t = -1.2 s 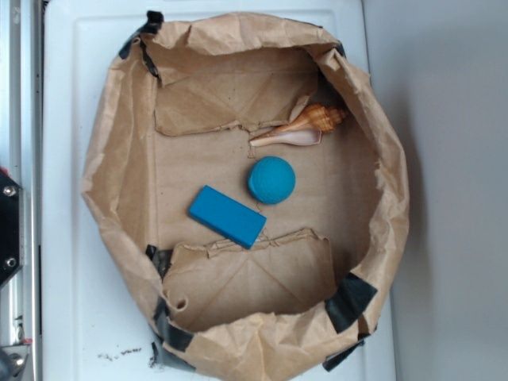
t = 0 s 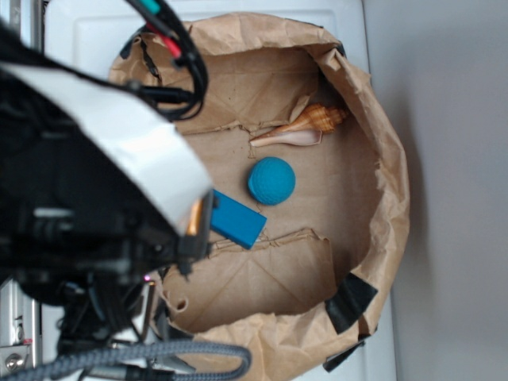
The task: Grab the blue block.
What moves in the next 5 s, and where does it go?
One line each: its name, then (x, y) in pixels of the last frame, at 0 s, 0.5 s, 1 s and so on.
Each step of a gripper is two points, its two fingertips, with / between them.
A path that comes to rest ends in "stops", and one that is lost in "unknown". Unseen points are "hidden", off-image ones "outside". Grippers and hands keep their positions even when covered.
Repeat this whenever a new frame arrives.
teal dimpled ball: (271, 180) hidden hidden hidden hidden hidden (240, 179) (244, 182) (249, 187) (223, 153) hidden
black robot gripper: (143, 175)/(131, 258) (239, 158)/(224, 232) (265, 155)/(245, 219) (261, 157)/(239, 214) (244, 156)/(224, 210) (228, 154)/(208, 207) (215, 155)/(198, 206) (212, 155)/(199, 211) (211, 152)/(200, 216) (187, 130)/(175, 193) (190, 138)/(178, 199)

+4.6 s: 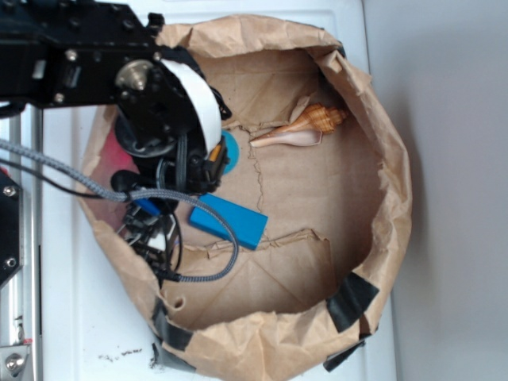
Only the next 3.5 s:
teal dimpled ball: (216, 152) hidden hidden hidden (224, 173) hidden (228, 166) hidden
black robot gripper: (183, 129)/(171, 192) (192, 140)/(179, 201) (211, 147)/(202, 214) (232, 127)/(223, 194) (258, 141)/(243, 203) (255, 179)/(238, 237) (234, 195)/(216, 246) (230, 205)/(216, 238)

